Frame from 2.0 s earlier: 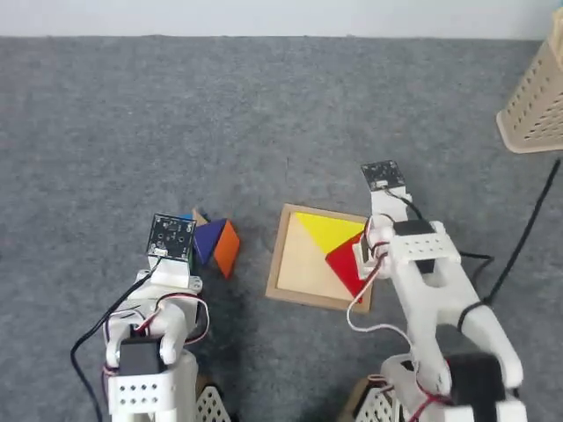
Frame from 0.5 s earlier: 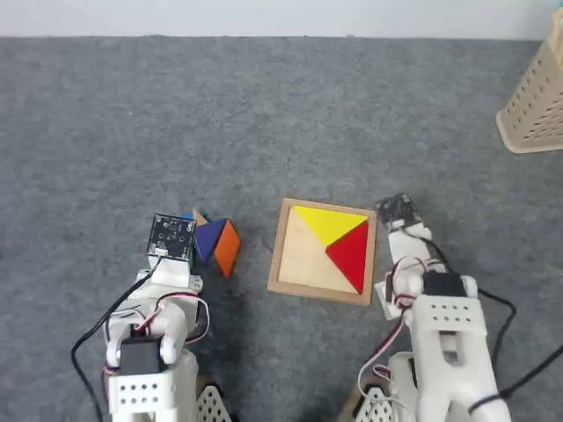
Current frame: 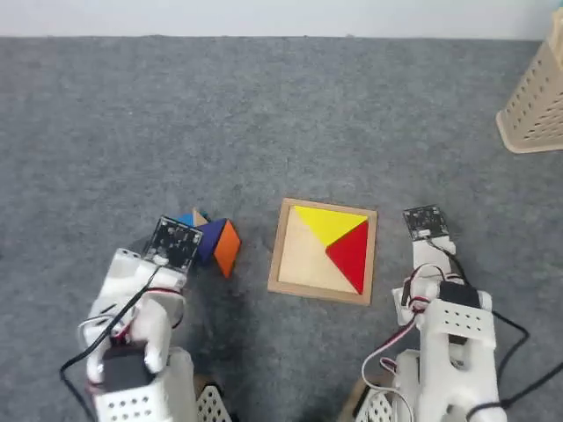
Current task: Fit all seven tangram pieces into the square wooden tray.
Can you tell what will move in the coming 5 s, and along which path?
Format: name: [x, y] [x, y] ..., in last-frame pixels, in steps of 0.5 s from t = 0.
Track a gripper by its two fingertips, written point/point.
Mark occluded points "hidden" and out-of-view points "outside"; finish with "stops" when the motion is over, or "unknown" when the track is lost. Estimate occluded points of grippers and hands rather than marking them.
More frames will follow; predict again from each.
orange parallelogram: [227, 249] [227, 249] [227, 250] [226, 252] [237, 245] [271, 228] [290, 228] [296, 229] [296, 228] [295, 231] [295, 233]
left gripper: [151, 295]/[162, 298] [161, 230]/[180, 239] [195, 237]/[218, 250] [216, 244]/[239, 257] [227, 238]/[248, 251] [261, 224]/[282, 231] [280, 225]/[302, 228] [286, 226]/[308, 230] [275, 223]/[299, 228] [230, 219]/[252, 223] [185, 215]/[205, 218]

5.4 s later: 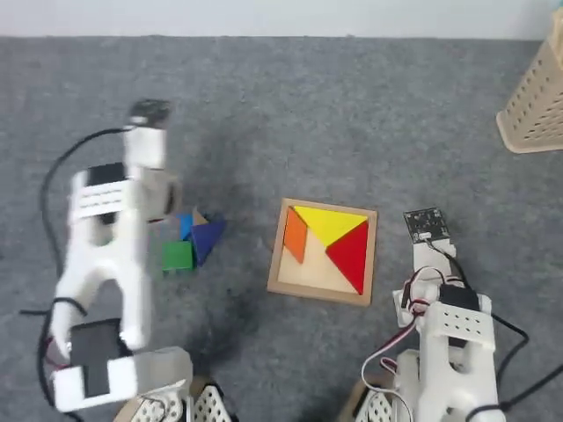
purple triangle: [207, 238] [217, 240] [224, 242] [227, 244] [228, 246] [227, 250] [227, 254] [227, 256] [230, 253] stops
green square: [177, 256] [193, 261] [205, 265] [209, 269] [212, 273] [211, 277] [210, 281] stops
left gripper: [150, 211]/[168, 215] [164, 235]/[181, 239] [176, 243]/[194, 248] [186, 230]/[210, 234] [192, 223]/[219, 227] [192, 226]/[220, 231] [192, 229]/[221, 236] [192, 230]/[222, 237] [192, 234]/[218, 241] [189, 234]/[213, 241] [189, 230]/[211, 237]

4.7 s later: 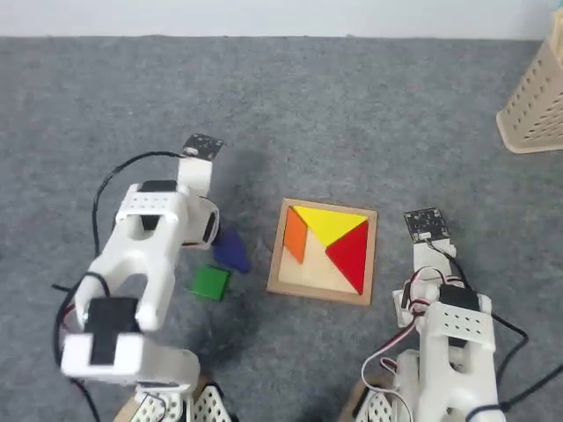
small tan triangle: hidden [199, 236] [198, 235] hidden hidden hidden hidden [314, 249] hidden hidden hidden
left gripper: [187, 232]/[212, 239] [190, 229]/[210, 236] [213, 224]/[231, 231] [261, 224]/[279, 230] [299, 232]/[315, 238] [307, 234]/[324, 241] [307, 233]/[326, 243] [308, 233]/[327, 244] [312, 243]/[330, 255] [232, 259]/[250, 267] [152, 276]/[171, 280]
right gripper: [410, 314]/[418, 313] [410, 314]/[418, 313] [410, 314]/[418, 313] [410, 314]/[418, 313] [410, 314]/[418, 313] [410, 314]/[418, 313] [410, 314]/[418, 313] [410, 314]/[418, 313] [410, 314]/[418, 313] [365, 285]/[373, 283] [320, 257]/[328, 252]

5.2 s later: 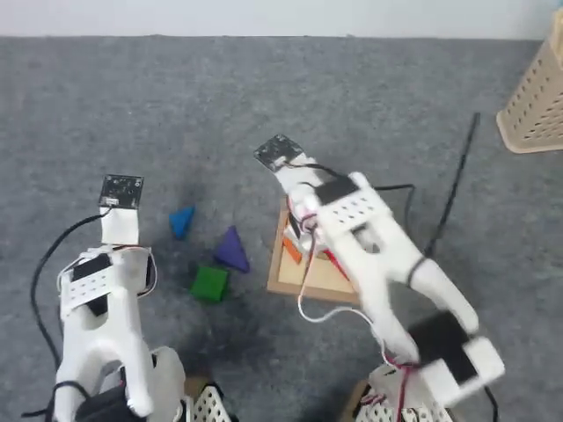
small tan triangle: hidden [314, 249] hidden hidden hidden [308, 261] [313, 255] [314, 254] [312, 257] [306, 261] [303, 260]
right gripper: [303, 245]/[310, 240] [301, 248]/[308, 243] [306, 266]/[313, 261] [297, 272]/[304, 267] [298, 267]/[305, 262] [301, 258]/[305, 251] [315, 251]/[314, 244] [314, 232]/[318, 225] [307, 250]/[312, 244] [297, 257]/[302, 251] [293, 251]/[300, 245]

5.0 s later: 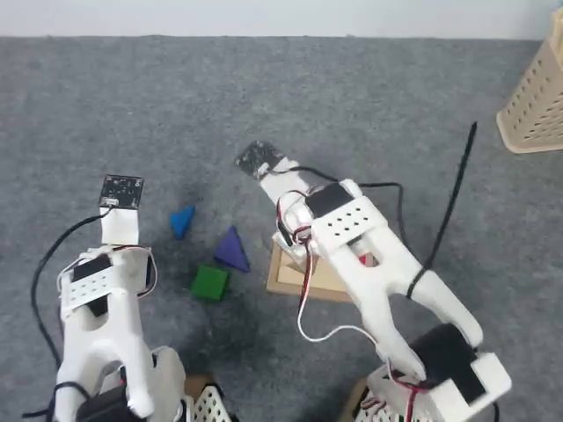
small tan triangle: [303, 260] hidden hidden hidden [311, 246] stops
green square: [209, 282] [209, 282] [209, 282] [209, 282] [209, 282] [209, 282] [209, 282] [209, 282] [208, 281] [211, 274] [215, 266]
left gripper: [121, 283]/[139, 285] [121, 283]/[139, 285] [121, 283]/[139, 285] [121, 283]/[139, 285] [121, 283]/[139, 285] [121, 283]/[139, 285] [135, 271]/[160, 277] [152, 263]/[182, 273] [180, 270]/[209, 286] [195, 266]/[222, 283] [201, 256]/[226, 271]
right gripper: [293, 251]/[300, 245] [276, 270]/[283, 265] [286, 271]/[293, 266] [300, 274]/[307, 269] [311, 251]/[318, 245] [309, 241]/[316, 236] [360, 278]/[368, 274] [402, 310]/[410, 306] [409, 316]/[417, 313] stops

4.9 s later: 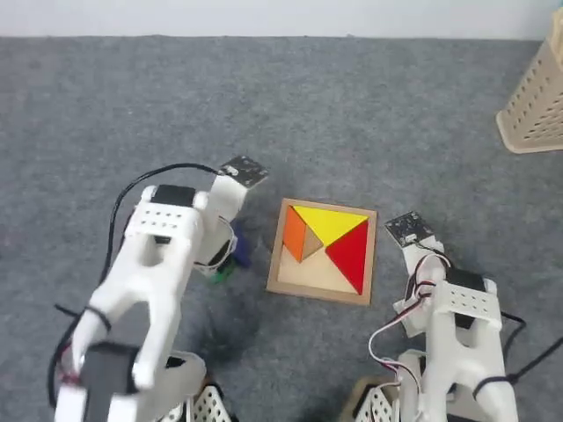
green square: [216, 266] [211, 266] [209, 265] [208, 263] hidden [316, 258] [318, 263] stops
left gripper: [201, 257]/[226, 272] [198, 252]/[226, 268] [195, 254]/[227, 273] [215, 251]/[244, 268] [268, 247]/[297, 264] [305, 247]/[333, 266] [306, 248]/[333, 266] [286, 237]/[312, 252] [191, 196]/[220, 203] [153, 206]/[179, 218] [165, 211]/[191, 223]

